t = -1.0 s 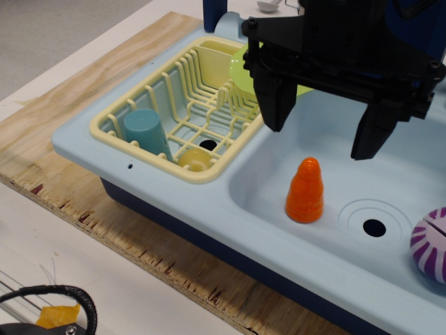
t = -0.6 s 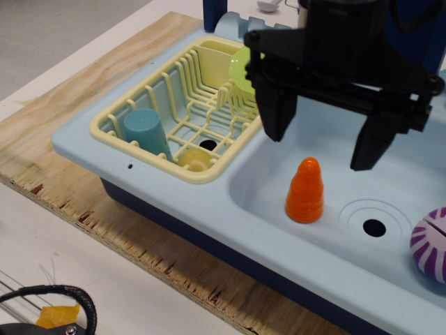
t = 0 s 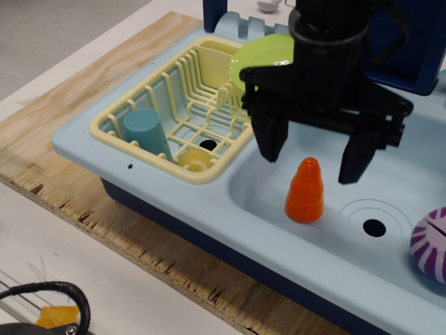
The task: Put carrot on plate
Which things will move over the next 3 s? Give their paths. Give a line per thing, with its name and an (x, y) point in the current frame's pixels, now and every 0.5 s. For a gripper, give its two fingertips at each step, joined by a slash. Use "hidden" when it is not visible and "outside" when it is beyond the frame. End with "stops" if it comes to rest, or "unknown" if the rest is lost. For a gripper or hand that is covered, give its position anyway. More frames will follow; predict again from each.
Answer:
orange toy carrot: (305, 193) (305, 193) (305, 193) (305, 193) (304, 192) (298, 116) (275, 44)
black robot gripper: (272, 161)/(345, 183) (275, 185)/(343, 204) (272, 187)/(337, 205) (280, 194)/(331, 209) (284, 193)/(323, 204) (276, 120)/(319, 130) (252, 51)/(293, 55)

